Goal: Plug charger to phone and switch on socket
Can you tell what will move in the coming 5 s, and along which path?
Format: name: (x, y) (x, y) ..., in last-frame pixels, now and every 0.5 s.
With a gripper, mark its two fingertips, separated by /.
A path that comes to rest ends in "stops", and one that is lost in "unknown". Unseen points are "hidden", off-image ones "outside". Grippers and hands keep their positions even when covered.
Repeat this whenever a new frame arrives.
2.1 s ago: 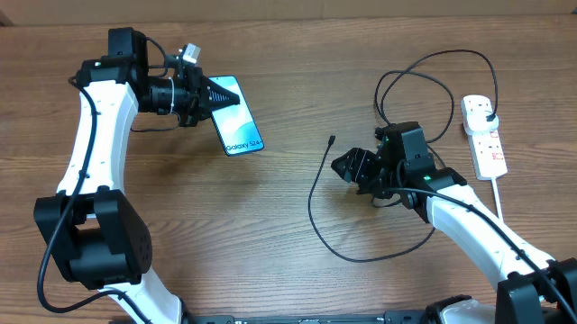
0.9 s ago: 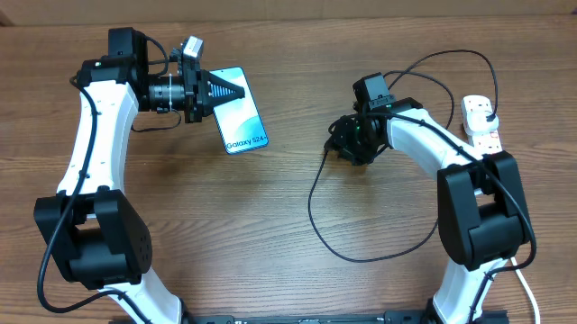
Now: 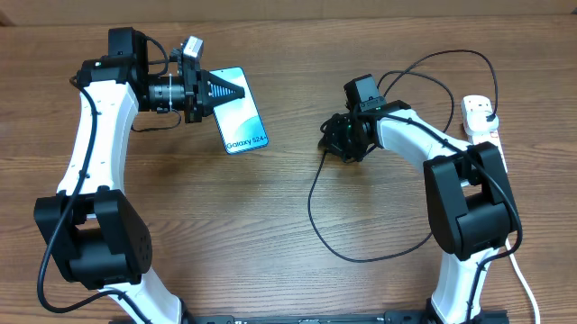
Galaxy smartphone: (237, 110) (237, 110) (236, 113) (235, 110) (236, 105) (237, 100) (237, 95) (239, 95) (249, 95) (254, 94) (254, 94)
black charging cable plug: (329, 140) (324, 138) (320, 126) (295, 148) (281, 150) (270, 148) (261, 147) stops
robot's left gripper: (243, 92)/(243, 92) (242, 92)/(243, 92) (240, 96)/(240, 96) (242, 92)/(242, 91) (243, 77)/(243, 77) (242, 76)/(242, 76) (242, 76)/(242, 75) (248, 74)/(248, 74) (261, 75)/(261, 75) stops
robot's right gripper: (323, 145)/(327, 148) (322, 147)/(322, 147) (321, 140)/(321, 140) (299, 166)/(299, 166) (267, 171)/(267, 171) (263, 165)/(263, 165) stops

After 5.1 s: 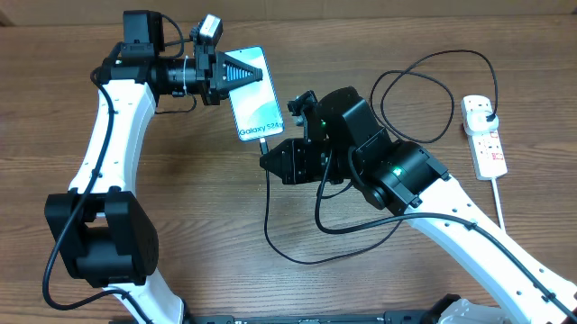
robot's right gripper: (265, 162)/(265, 162) (265, 162)/(265, 162) (268, 163)/(268, 163) (269, 162)/(269, 162) (269, 161)/(269, 161) (269, 162)/(269, 162) (270, 161)/(270, 161) (269, 160)/(269, 160) (269, 158)/(269, 158) (270, 155)/(270, 155) (273, 150)/(284, 150)

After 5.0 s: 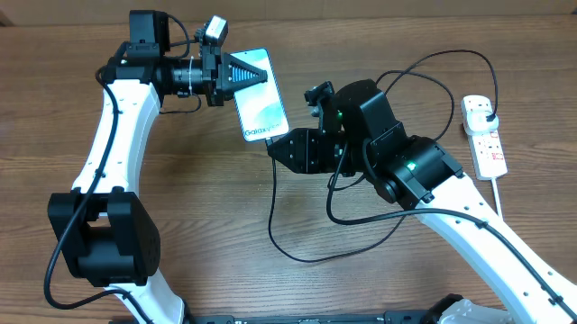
Galaxy smartphone: (259, 95) (250, 119) (237, 143) (233, 155) (230, 158) (229, 159) (229, 160) (232, 160) stops
black charging cable plug: (270, 142) (260, 166) (241, 186) (236, 194) stops
robot's left gripper: (266, 76)/(266, 76) (254, 109)/(255, 109) (244, 132)/(245, 132) (242, 143)/(242, 143) (232, 149)/(238, 146) (229, 150)/(239, 146) (226, 152)/(241, 146) (223, 152)/(241, 145) (219, 152)/(238, 145) (203, 132)/(226, 126) (168, 87)/(202, 85)
robot's right gripper: (273, 150)/(284, 150) (284, 160)/(309, 160) (291, 166)/(318, 167) (292, 171)/(319, 172) (292, 171)/(319, 172) (292, 171)/(319, 173) (292, 172)/(319, 173) (292, 172)/(319, 173) (292, 172)/(319, 173) (294, 174)/(320, 175) (320, 168)/(335, 169)

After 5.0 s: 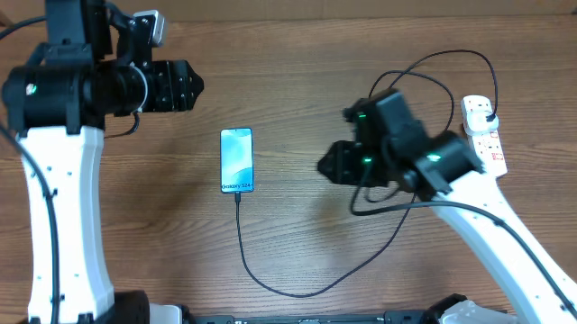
robot's left gripper: (168, 87)/(202, 85) (159, 98)/(208, 93) stops
robot's right gripper: (320, 168)/(335, 169) (422, 146)/(422, 146) (517, 117)/(517, 117) (544, 116)/(544, 116) (545, 119)/(545, 119) (524, 130)/(524, 130) (506, 131)/(506, 131) (497, 131)/(497, 131) stops

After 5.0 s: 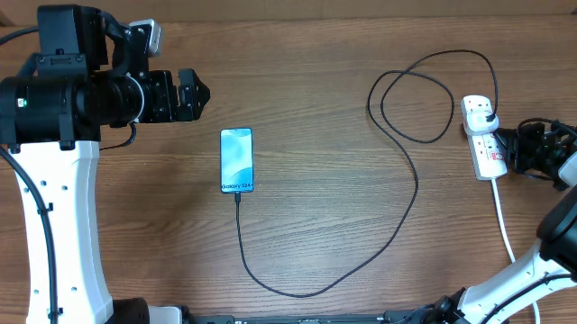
robot's right gripper: (494, 133)/(494, 133) (493, 133)/(493, 133) (484, 136)/(484, 136) (494, 141)/(494, 141) (556, 118)/(556, 118) (508, 73)/(508, 73) (396, 97)/(396, 97) (363, 115)/(386, 112) (350, 116)/(404, 110) (362, 106)/(418, 102) (384, 76)/(436, 72)

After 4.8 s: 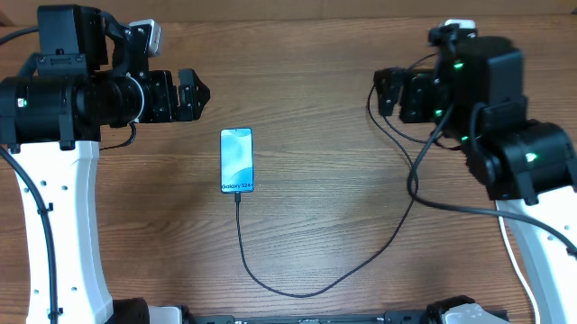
robot's left gripper: (158, 98)/(208, 94) (158, 98)/(208, 94) (158, 98)/(208, 94) (158, 98)/(208, 94) (158, 98)/(208, 94) (158, 98)/(208, 94) (158, 98)/(208, 94) (158, 98)/(208, 94) (143, 102)/(197, 103) (150, 124)/(204, 141) (162, 154)/(213, 173)
robot's right gripper: (381, 77)/(435, 75) (388, 94)/(440, 83) (396, 151)/(445, 136) (393, 175)/(440, 159) (391, 186)/(437, 170) (385, 192)/(429, 178) stops

